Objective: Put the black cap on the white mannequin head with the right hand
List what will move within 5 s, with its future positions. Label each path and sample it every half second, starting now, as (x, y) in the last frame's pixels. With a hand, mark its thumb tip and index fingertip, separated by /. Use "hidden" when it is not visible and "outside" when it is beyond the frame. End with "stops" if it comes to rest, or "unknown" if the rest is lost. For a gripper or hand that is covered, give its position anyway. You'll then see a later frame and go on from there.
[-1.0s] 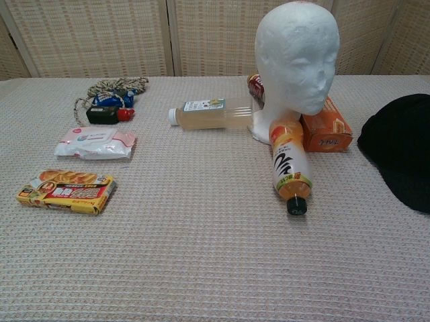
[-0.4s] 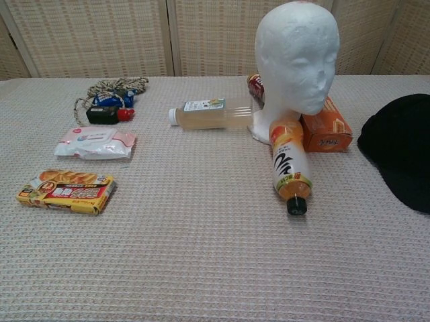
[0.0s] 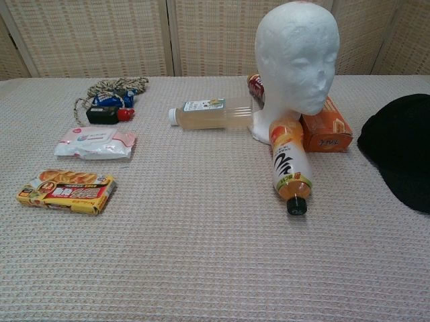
black cap: (407, 148) (407, 148) (407, 148) (407, 148) (407, 148) (407, 139) (407, 126) (408, 116) (415, 89) (413, 60) (345, 17)

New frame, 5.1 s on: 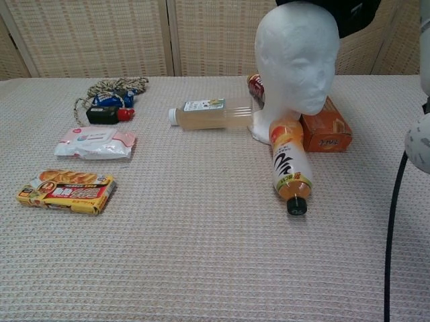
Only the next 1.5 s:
black cap: (332, 8) (319, 5) (304, 17) (302, 29)
robot hand: outside outside (298, 42)/(317, 30) (315, 53)/(350, 40)

